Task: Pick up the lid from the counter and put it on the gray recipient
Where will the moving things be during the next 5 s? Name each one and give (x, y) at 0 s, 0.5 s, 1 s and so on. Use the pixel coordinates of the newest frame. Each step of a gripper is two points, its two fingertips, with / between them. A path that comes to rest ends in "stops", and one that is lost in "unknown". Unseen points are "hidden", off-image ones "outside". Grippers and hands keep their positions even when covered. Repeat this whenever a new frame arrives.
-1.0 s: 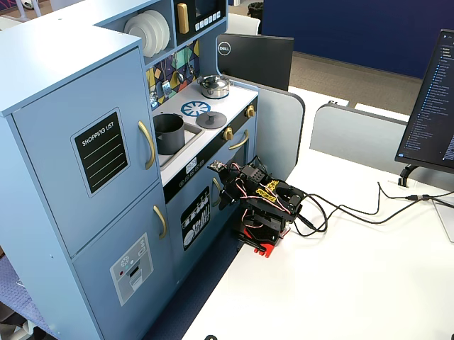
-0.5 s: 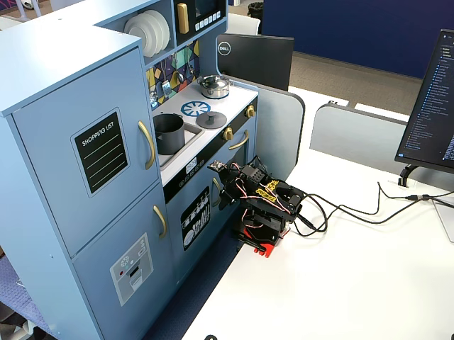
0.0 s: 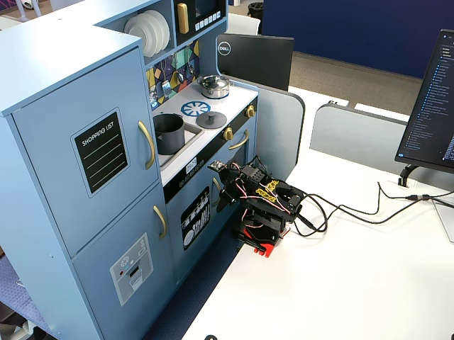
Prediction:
gray round lid with knob: (211, 120) (211, 120) (211, 120) (211, 120) (211, 120) (211, 120) (211, 119) (204, 116) (191, 109) (181, 109) (175, 114)
black robot gripper: (218, 212)/(218, 210) (222, 208)/(222, 205) (217, 164)/(219, 161) (211, 126)/(213, 125) (203, 120)/(211, 116) (201, 118)/(211, 114) (203, 117)/(210, 114) (199, 113)/(203, 110) (184, 105)/(188, 103) (174, 106)/(179, 103) (168, 112)/(173, 109)

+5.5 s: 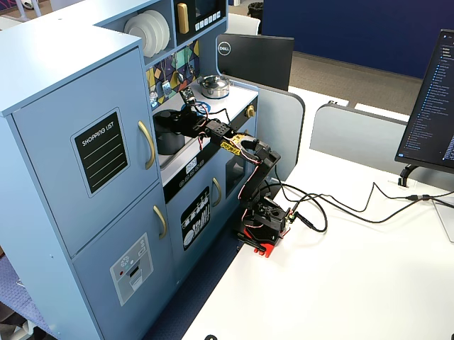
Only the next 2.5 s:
black robot gripper: (162, 119)/(167, 115) (158, 121)/(167, 117) (164, 134)/(174, 128) (207, 174)/(209, 171) (216, 192)/(217, 190) (218, 205)/(219, 203)

